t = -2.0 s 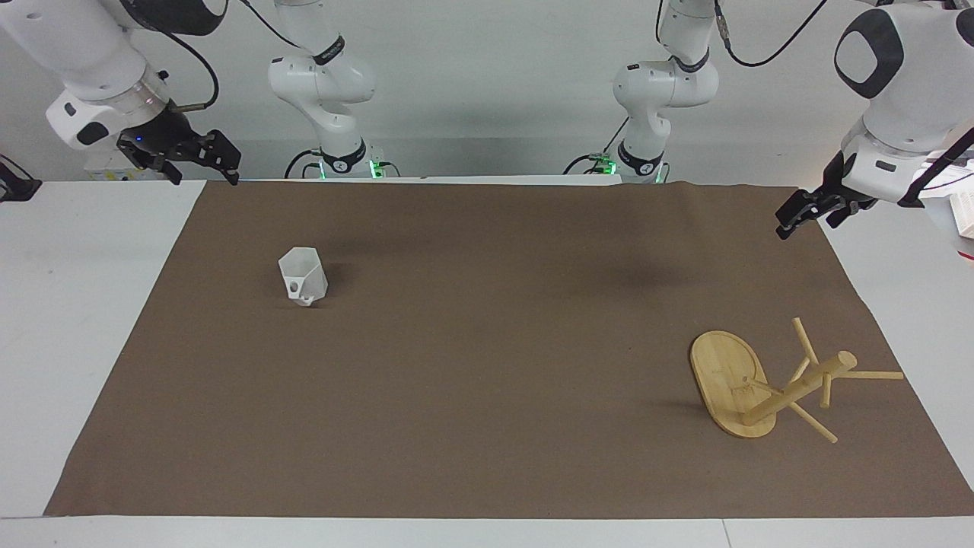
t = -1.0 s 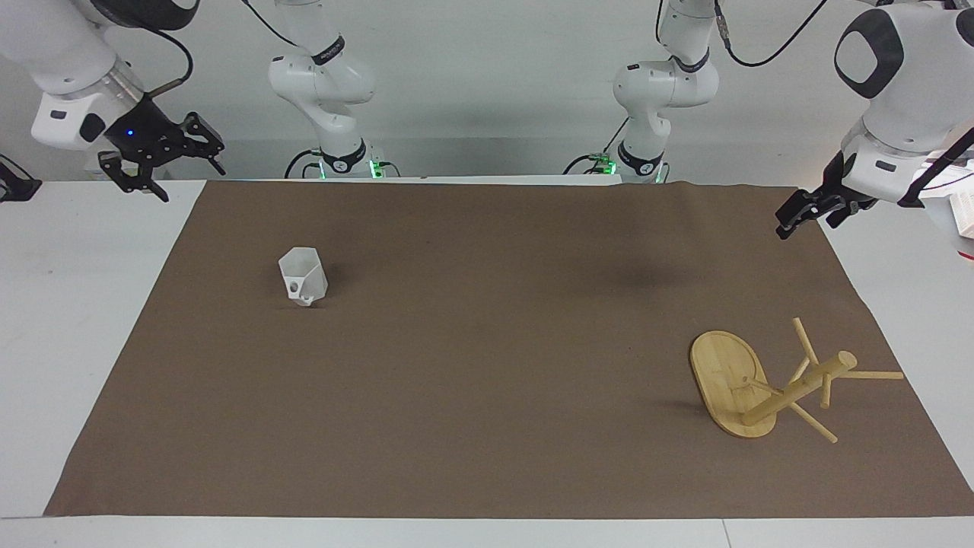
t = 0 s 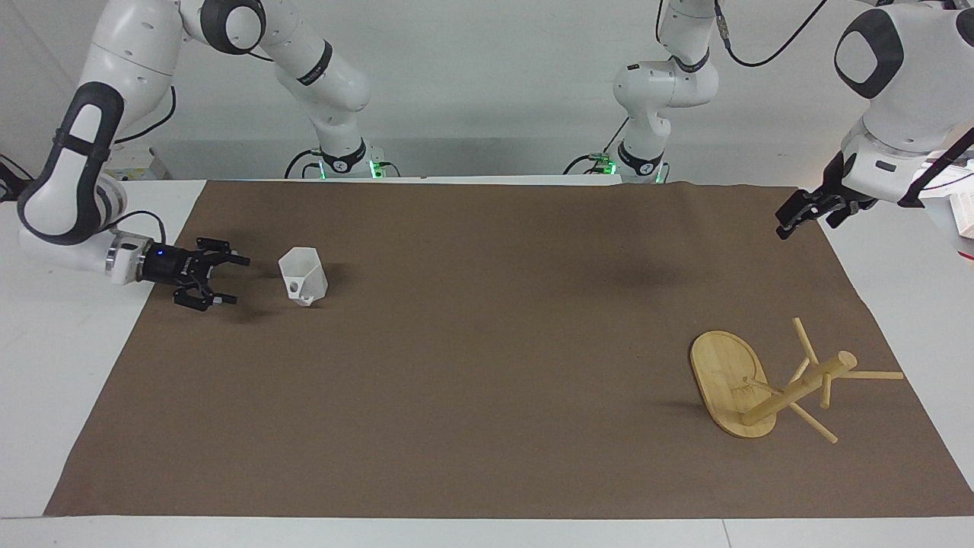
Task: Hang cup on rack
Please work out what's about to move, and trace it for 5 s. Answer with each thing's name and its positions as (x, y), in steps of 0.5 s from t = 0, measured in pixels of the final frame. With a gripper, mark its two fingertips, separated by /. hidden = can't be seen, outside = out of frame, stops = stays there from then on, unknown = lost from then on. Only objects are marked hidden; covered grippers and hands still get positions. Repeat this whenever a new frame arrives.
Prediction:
white faceted cup: (303, 276) (303, 276) (303, 276) (303, 276) (306, 276) (319, 277) (369, 280) (447, 276) (492, 270) stops
robot's left gripper: (785, 234)/(832, 223) (778, 230)/(824, 222) (774, 229)/(820, 221) (762, 229)/(809, 223) (765, 229)/(812, 223) (765, 230)/(813, 224) (719, 230)/(767, 225) (594, 222)/(642, 214) (528, 233)/(575, 221) (509, 245)/(555, 234) (500, 262)/(542, 250)
robot's right gripper: (239, 300)/(251, 265) (275, 297)/(284, 265) (294, 298)/(301, 266) (305, 296)/(310, 264) (317, 297)/(321, 266) (333, 295)/(334, 270) (386, 300)/(386, 272) (462, 298)/(466, 266) (501, 295)/(506, 263) stops

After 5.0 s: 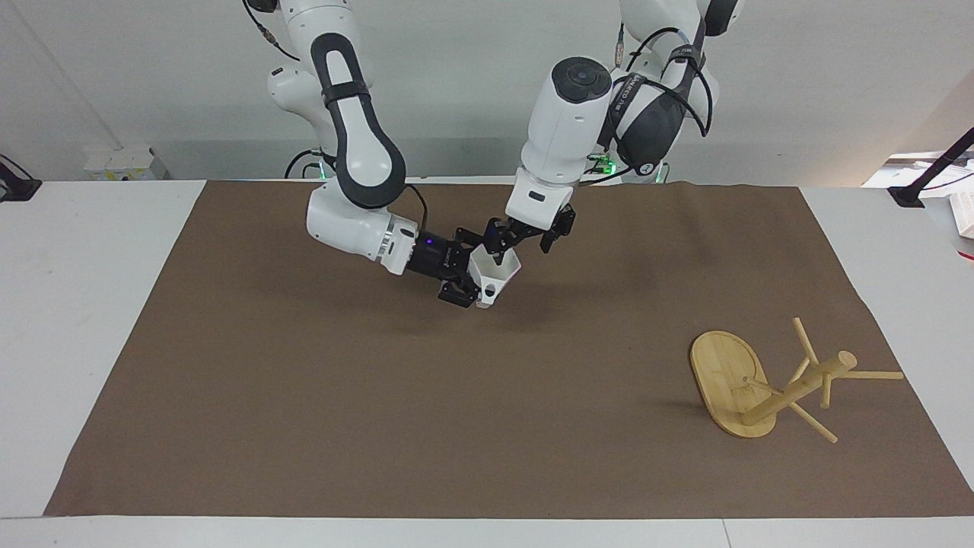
white faceted cup: (493, 272) (491, 273) (490, 275) (490, 278) (520, 294) (598, 337) (639, 374) (669, 389) (700, 384) (721, 372) (739, 373)
robot's left gripper: (499, 263)/(542, 252) (509, 262)/(517, 260) (510, 264)/(511, 264) (510, 266)/(511, 265) (523, 274)/(525, 274) (619, 314)/(620, 313) (647, 352)/(648, 351) (692, 372)/(693, 371) (703, 354)/(704, 354) (728, 346)/(728, 345) (742, 346)/(742, 345)
robot's right gripper: (499, 297)/(504, 265) (499, 297)/(504, 265) (497, 299)/(503, 267) (491, 303)/(499, 264) (445, 303)/(452, 263) (342, 281)/(347, 240) (240, 250)/(260, 204) (204, 226)/(249, 193) (188, 189)/(242, 176) (197, 190)/(251, 188) (188, 182)/(243, 181)

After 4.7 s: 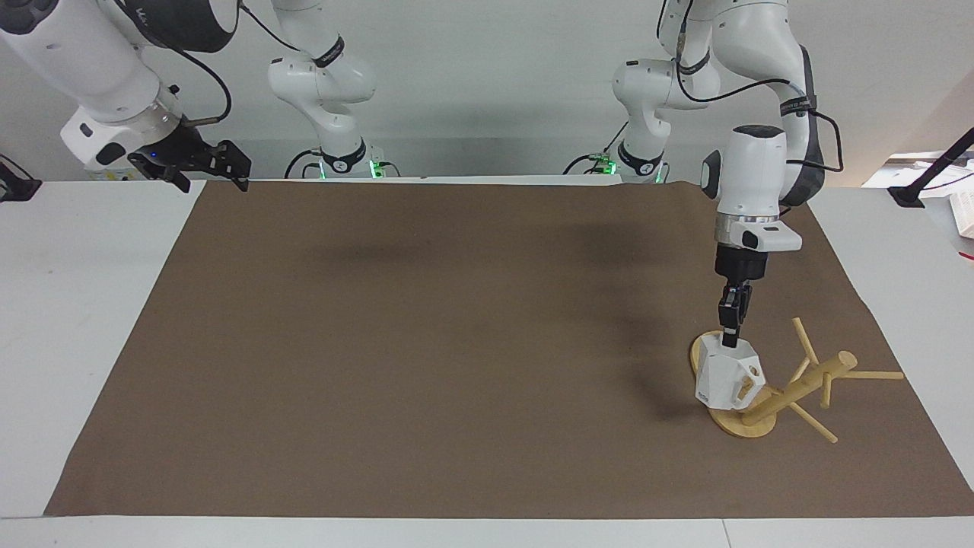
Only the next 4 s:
white faceted cup: (729, 373) (746, 373) (750, 403) stops
robot's left gripper: (732, 346)/(732, 345) (749, 346)/(749, 345) (746, 347)/(748, 343) (733, 345)/(738, 335) (693, 329)/(706, 312) (661, 302)/(689, 280) (698, 249)/(740, 232) (737, 217)/(782, 203) (760, 202)/(809, 197)

